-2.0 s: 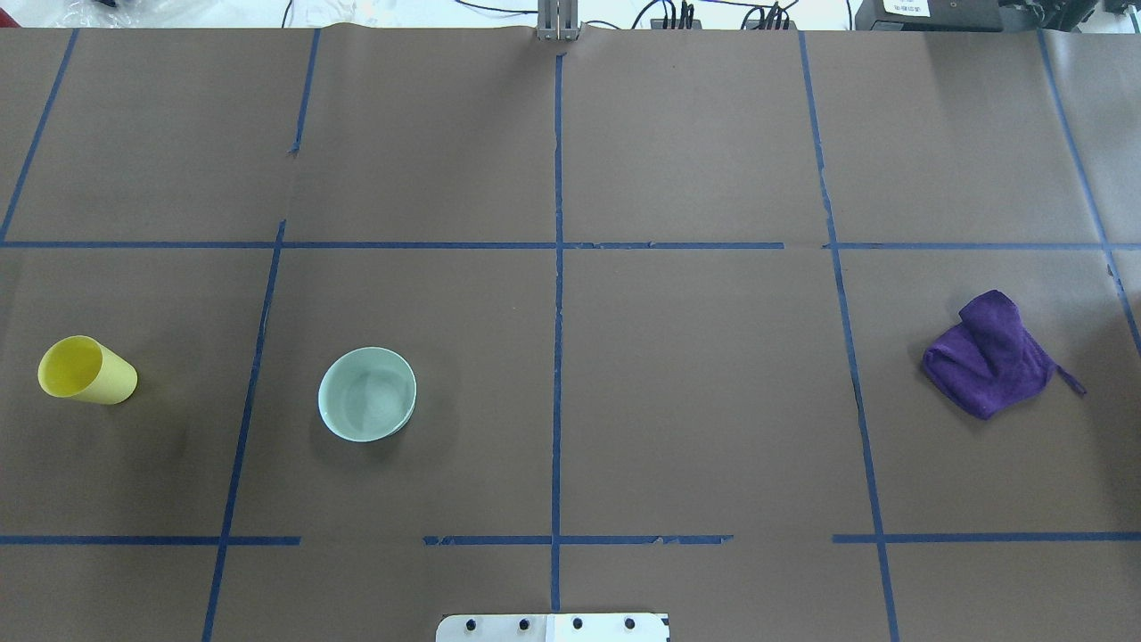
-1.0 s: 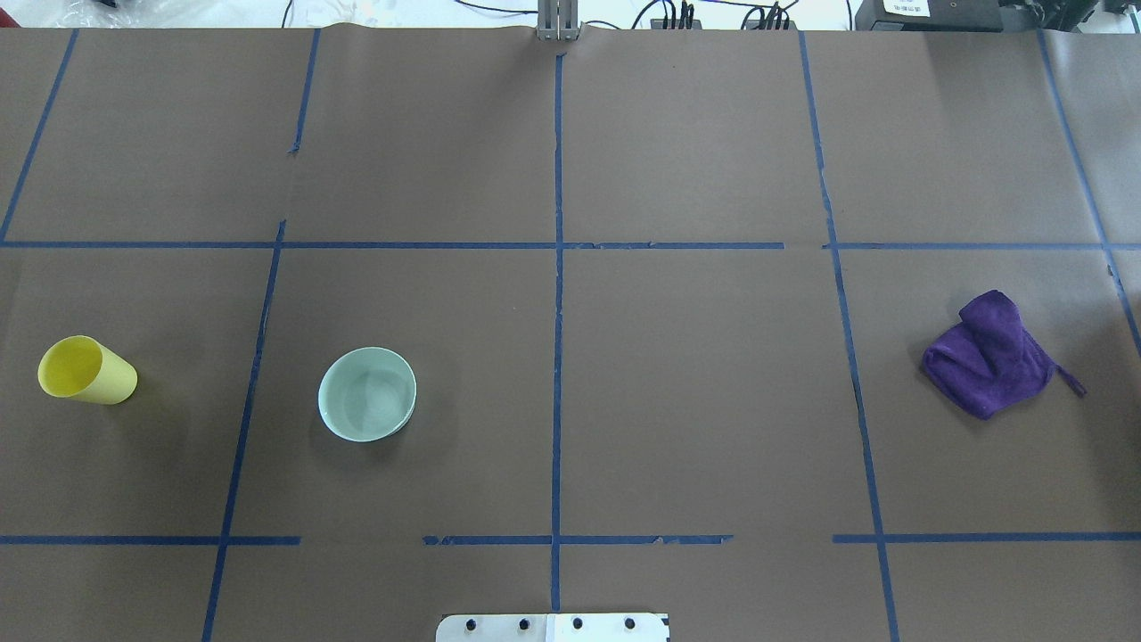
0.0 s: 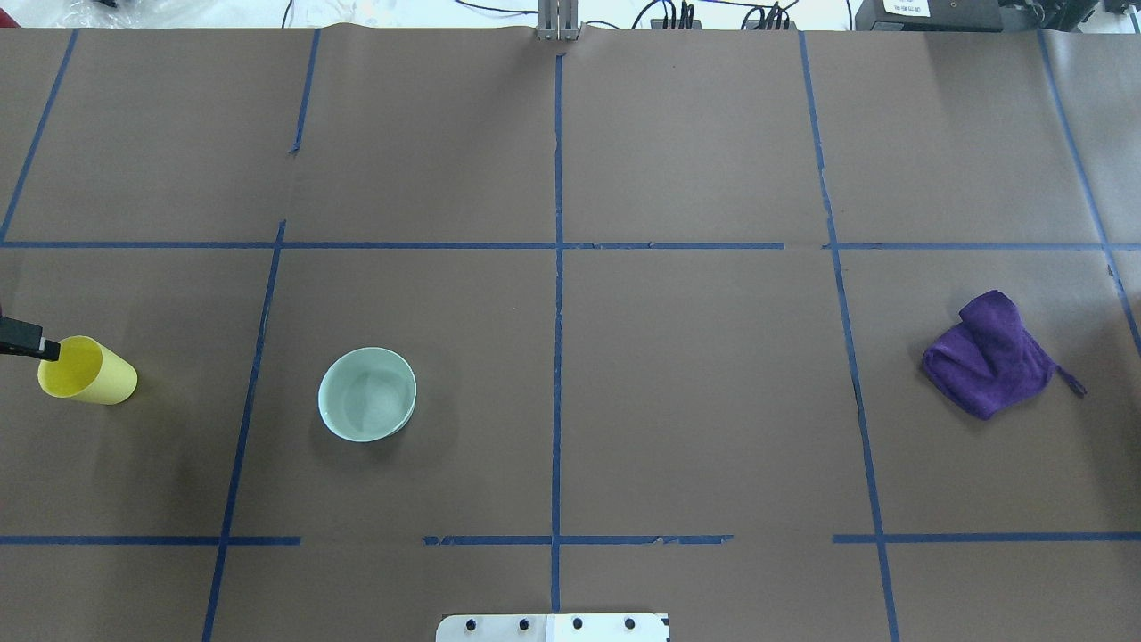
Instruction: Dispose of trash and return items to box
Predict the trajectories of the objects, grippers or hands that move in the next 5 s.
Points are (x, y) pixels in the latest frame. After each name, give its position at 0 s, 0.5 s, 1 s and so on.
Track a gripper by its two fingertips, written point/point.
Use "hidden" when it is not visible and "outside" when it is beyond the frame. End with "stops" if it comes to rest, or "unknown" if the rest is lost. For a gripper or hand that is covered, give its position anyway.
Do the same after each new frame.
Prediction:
yellow cup: (86, 371) (86, 371) (86, 371) (91, 367) (66, 349) (24, 311) (0, 262) hidden hidden hidden hidden
robot's left gripper: outside/(54, 351) (13, 375)/(76, 369) (32, 378)/(88, 374) (67, 374)/(76, 373) (46, 358)/(48, 358) outside outside outside outside outside outside
robot's right gripper: outside outside outside outside outside (1108, 286)/outside (1013, 324)/(1076, 327) (979, 350)/(1040, 352) (976, 348)/(1035, 351) (995, 350)/(1011, 351) (1025, 321)/(1028, 322)

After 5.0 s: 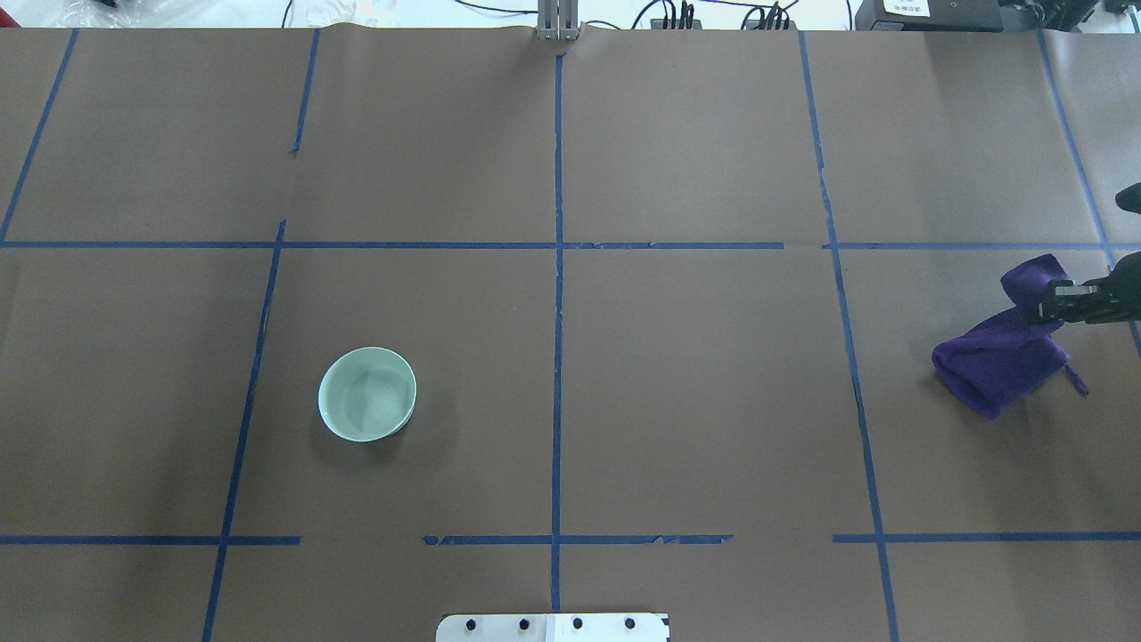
purple cloth: (1009, 344) (1071, 285) (1123, 296) hidden hidden hidden hidden hidden hidden hidden hidden
robot's left gripper: outside outside outside outside outside outside outside outside (46, 271)/(115, 272) (156, 324)/(222, 317) (257, 368)/(321, 356)
robot's right gripper: (1029, 317)/(1033, 317) (1128, 262)/(1132, 262) outside outside outside outside outside outside outside outside outside

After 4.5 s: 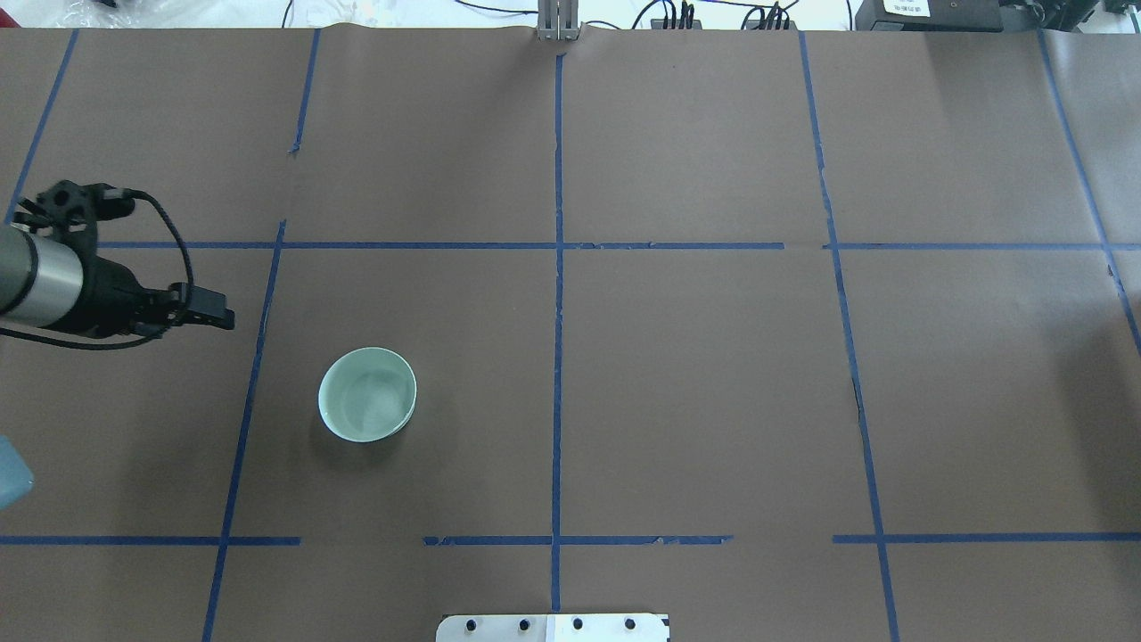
pale green bowl: (367, 394) (367, 394) (367, 394) (367, 389) (344, 351) (271, 287) (152, 220) hidden hidden hidden hidden
robot's left gripper: (156, 324)/(222, 317) (257, 368)/(321, 356) (303, 385)/(359, 375) (332, 389)/(343, 387) (312, 374)/(314, 373) (245, 299)/(247, 299) (128, 229)/(130, 229) outside outside outside outside

